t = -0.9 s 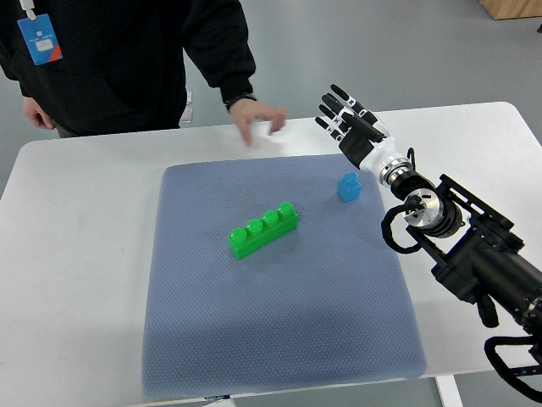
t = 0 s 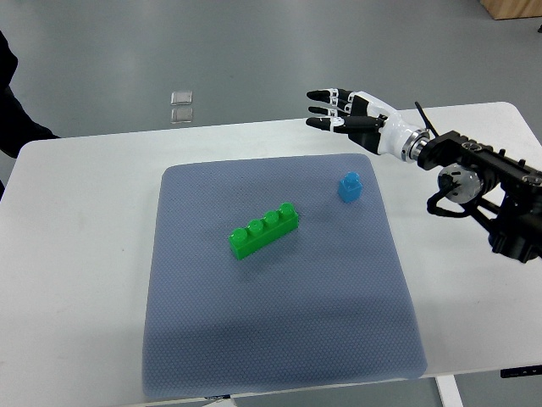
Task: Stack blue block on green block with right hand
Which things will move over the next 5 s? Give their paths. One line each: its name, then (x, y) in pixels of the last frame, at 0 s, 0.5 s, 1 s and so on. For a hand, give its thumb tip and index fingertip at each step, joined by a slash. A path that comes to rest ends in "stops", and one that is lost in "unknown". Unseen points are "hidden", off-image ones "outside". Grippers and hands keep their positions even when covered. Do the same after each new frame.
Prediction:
blue block: (349, 187) (349, 187) (349, 187) (349, 187) (349, 187) (349, 187) (348, 187) (348, 187) (346, 185) (315, 152) (268, 172)
robot hand: (307, 122)/(307, 94) (324, 148)/(310, 123) (340, 174)/(313, 153) (352, 186)/(328, 164) (360, 195)/(339, 174) (355, 194)/(335, 176) (350, 193)/(331, 179) (349, 194)/(333, 184) (344, 191)/(333, 183) (314, 159)/(299, 152) (268, 179)/(251, 174)

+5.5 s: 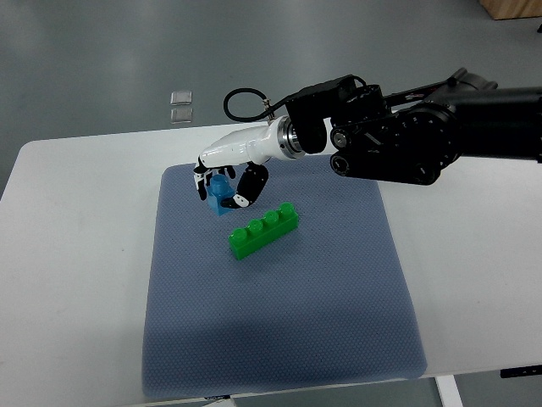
blue block: (221, 195) (248, 200) (267, 203) (274, 204) stops
robot hand: (223, 203)/(203, 198) (249, 207)/(230, 203) (269, 210)/(251, 205) (276, 211)/(258, 207) (276, 215)/(258, 210) (275, 217)/(258, 212) (276, 217)/(259, 211) (277, 218)/(261, 211) (273, 201)/(251, 184) (265, 166)/(240, 133) (268, 97)/(265, 59)

